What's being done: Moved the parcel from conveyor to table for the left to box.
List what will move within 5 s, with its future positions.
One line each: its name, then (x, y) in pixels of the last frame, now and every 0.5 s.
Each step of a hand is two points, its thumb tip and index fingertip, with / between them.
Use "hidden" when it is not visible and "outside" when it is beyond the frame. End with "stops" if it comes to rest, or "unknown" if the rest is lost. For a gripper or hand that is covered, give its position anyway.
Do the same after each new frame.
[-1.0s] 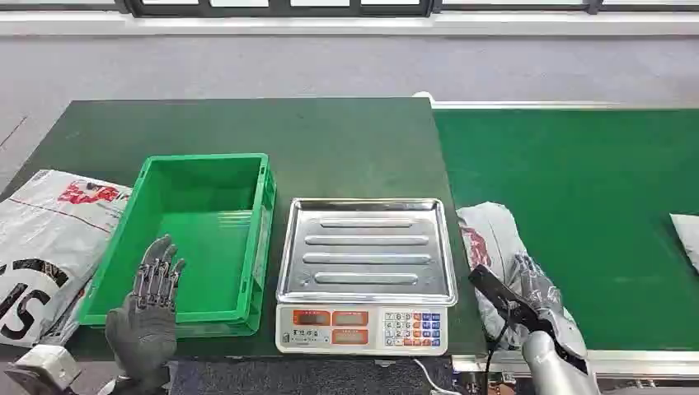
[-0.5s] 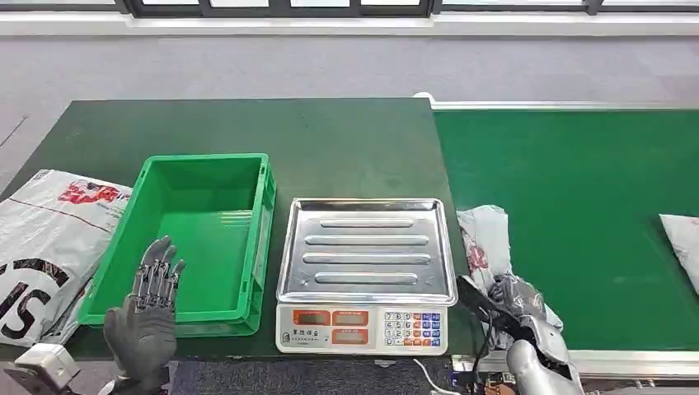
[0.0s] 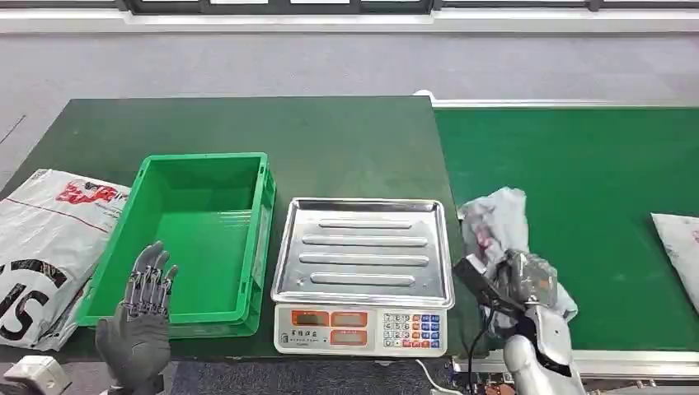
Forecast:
crumpled white parcel with red print: (510, 262) (590, 196) (573, 175) (456, 166) (379, 201) (350, 221) (354, 228) (357, 230) (364, 230) (376, 231) (410, 234)
flat white parcel with red print: (687, 262) (686, 273) (682, 279) (676, 282) (671, 285) (664, 286) (656, 287) (648, 289) (639, 288) (630, 287) (618, 286)
left robot hand: (104, 322)/(158, 243) (97, 326)/(153, 244) (102, 316)/(155, 237) (117, 300)/(164, 227) (117, 295)/(155, 228) (119, 293)/(155, 229) (124, 293)/(158, 231) (130, 293)/(152, 236) (224, 259)/(251, 221) (326, 226)/(361, 206) (368, 225)/(407, 209)
right robot hand: (496, 265)/(510, 251) (582, 225)/(602, 205) (570, 211)/(591, 191) (470, 188)/(485, 165) (398, 210)/(407, 187) (371, 222)/(381, 185) (375, 225)/(398, 168) (388, 222)/(442, 156) (478, 233)/(575, 231) (561, 242)/(697, 304) (535, 230)/(697, 280)

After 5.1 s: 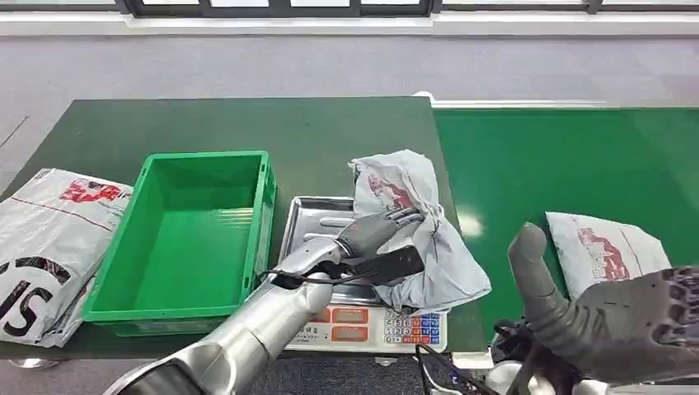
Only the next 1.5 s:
crumpled white parcel with red print: (417, 235) (415, 241) (343, 204) (252, 157)
flat white parcel with red print: (616, 286) (603, 285) (592, 284) (582, 284)
left robot hand: (377, 225)/(416, 210) (390, 226)/(411, 219) (326, 191)/(334, 181) (243, 147)/(239, 132)
right robot hand: (530, 228)/(697, 275) (518, 228)/(697, 259) (519, 231)/(697, 260) (524, 235)/(697, 266)

